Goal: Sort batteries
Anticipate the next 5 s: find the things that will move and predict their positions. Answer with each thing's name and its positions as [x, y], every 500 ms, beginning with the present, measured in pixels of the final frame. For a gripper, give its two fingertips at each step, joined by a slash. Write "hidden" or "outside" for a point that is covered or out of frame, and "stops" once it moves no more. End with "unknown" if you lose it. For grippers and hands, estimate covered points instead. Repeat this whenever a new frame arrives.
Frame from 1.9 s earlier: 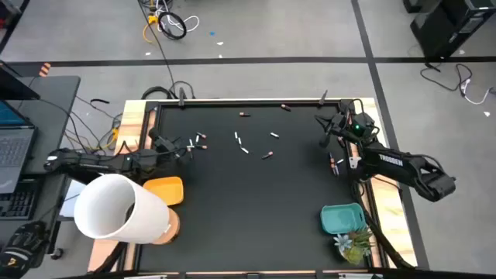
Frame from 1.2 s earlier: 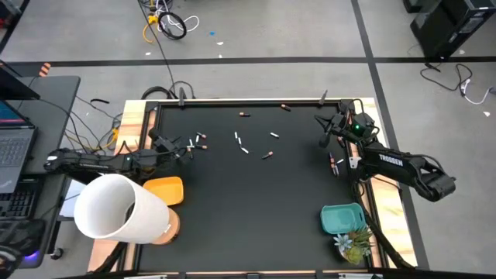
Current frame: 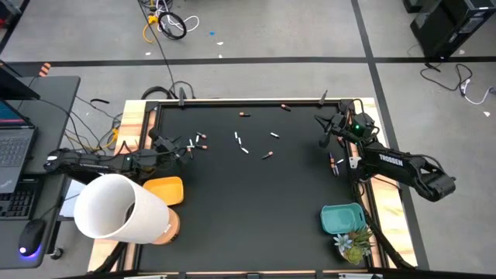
robot's left gripper: [185, 134]/[186, 135] [185, 134]/[186, 135] [185, 134]/[186, 135] [185, 134]/[186, 135] [185, 134]/[186, 135] [185, 134]/[186, 135] [185, 134]/[186, 135] [186, 135]/[186, 135] [189, 138]/[190, 139] [193, 143]/[194, 143] [191, 134]/[191, 135]
robot's right gripper: [314, 116]/[314, 116] [314, 116]/[314, 116] [314, 116]/[314, 116] [314, 116]/[314, 116] [314, 116]/[314, 116] [314, 116]/[314, 116] [314, 116]/[314, 116] [314, 116]/[314, 116] [314, 116]/[314, 116] [312, 115]/[312, 115] [306, 123]/[306, 123]

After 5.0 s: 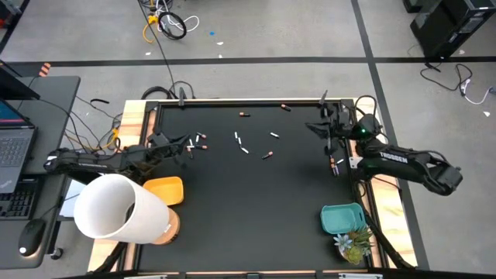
small white battery: [274, 135] [274, 135] [274, 135] [274, 135] [275, 135] [276, 135] [284, 132] [295, 173] [280, 228] [257, 238] [236, 238]
robot's left gripper: [191, 134]/[191, 135] [188, 130]/[191, 135] [185, 129]/[189, 133] [182, 124]/[186, 128] [182, 125]/[187, 129] [181, 124]/[186, 128] [180, 123]/[185, 126] [183, 125]/[187, 128] [188, 129]/[191, 132] [211, 179]/[211, 184] [212, 207]/[210, 213]
robot's right gripper: [306, 123]/[306, 123] [294, 118]/[295, 113] [284, 118]/[286, 114] [276, 128]/[277, 124] [272, 136]/[273, 132] [277, 136]/[277, 135] [281, 125]/[281, 124] [303, 168]/[303, 168] [311, 185]/[311, 184] [278, 226]/[277, 216] [263, 226]/[262, 216]

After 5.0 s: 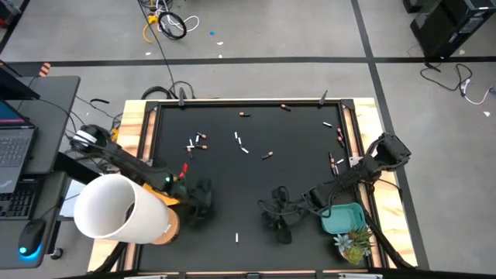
small white battery: [236, 238] [222, 239] [213, 239] [215, 239] [219, 239] [219, 239] [226, 226] [231, 219] hidden [256, 186] [257, 186]
robot's left gripper: [212, 207]/[210, 213] [214, 219]/[206, 228] [211, 232]/[202, 238] [220, 234]/[211, 240] [225, 234]/[217, 240] [224, 238]/[217, 242] [226, 233]/[225, 234] [239, 202]/[238, 203] [253, 186]/[253, 188] stops
robot's right gripper: [263, 226]/[262, 216] [258, 213]/[259, 204] [256, 204]/[258, 196] [253, 200]/[255, 192] [251, 199]/[254, 192] [251, 200]/[254, 192] [251, 201]/[253, 194] [251, 200]/[254, 192] [258, 193]/[263, 187] [256, 190]/[261, 182] [254, 187]/[258, 181]

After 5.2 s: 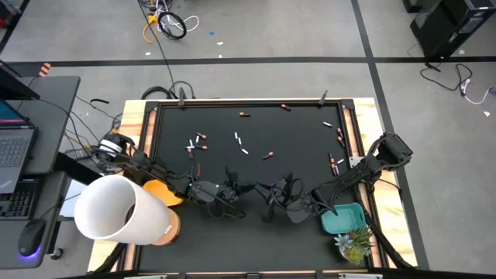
small white battery: [257, 185] [262, 186] [267, 186] hidden hidden hidden [328, 212] stops
robot's left gripper: [256, 185]/[256, 186] [255, 183]/[255, 187] [249, 172]/[250, 182] [249, 185]/[248, 194] [250, 184]/[249, 193] [251, 170]/[251, 175] [252, 160]/[252, 165] [248, 134]/[249, 138] [245, 126]/[247, 130] [251, 120]/[252, 123] [243, 109]/[245, 112]
robot's right gripper: [255, 186]/[257, 183] [255, 185]/[255, 185] [265, 185]/[266, 184] [313, 207]/[314, 206] [342, 211]/[344, 209] [335, 219]/[340, 214] [319, 191]/[323, 185] [278, 135]/[281, 130] [275, 134]/[277, 132] [281, 111]/[283, 110] [279, 134]/[279, 128]

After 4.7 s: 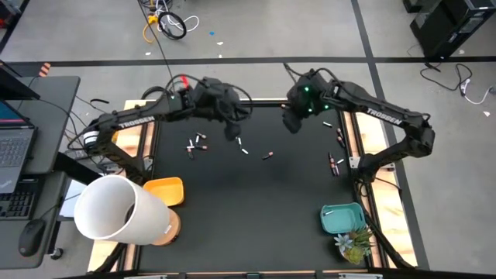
black and copper battery: [267, 155] [267, 155] [267, 155] [267, 155] hidden hidden hidden [264, 99] [268, 85] stops
robot's left gripper: [248, 113]/[249, 117] [240, 109]/[243, 111] [235, 107]/[239, 110] [230, 106]/[234, 109] [231, 108]/[234, 111] [232, 109]/[236, 111] [235, 92]/[239, 94] [256, 94]/[260, 97] [267, 90]/[270, 92] [268, 82]/[273, 87] [270, 84]/[271, 85]
robot's right gripper: [283, 117]/[285, 114] [270, 140]/[270, 133] [269, 156]/[267, 149] [268, 160]/[266, 153] [267, 163]/[266, 156] [266, 155]/[266, 154] [264, 131]/[264, 130] [263, 93]/[263, 92] [269, 80]/[269, 79] [269, 79]/[269, 79] [267, 85]/[267, 84]

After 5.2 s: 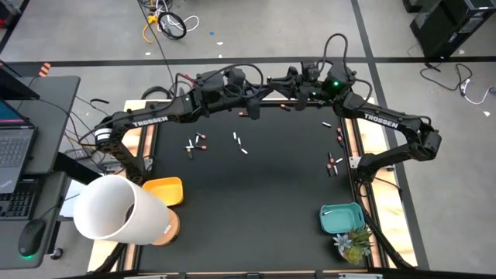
black and copper battery: [269, 83] [268, 86] hidden hidden hidden hidden [174, 197] stops
robot's left gripper: [270, 85]/[271, 86] [266, 88]/[267, 89] [226, 126]/[227, 127] [182, 164]/[183, 166] [161, 187]/[162, 189] [167, 190]/[173, 196] [182, 174]/[188, 179] [188, 161]/[196, 162] [187, 157]/[195, 156] [185, 156]/[193, 154] [188, 155]/[190, 155]
robot's right gripper: [267, 86]/[267, 85] [270, 87]/[269, 84] [276, 91]/[276, 87] [273, 97]/[273, 93] [270, 105]/[270, 101] [270, 104]/[270, 100] [270, 104]/[270, 100] [268, 108]/[268, 104] [267, 111]/[267, 106] [268, 107]/[268, 102] [269, 104]/[269, 100]

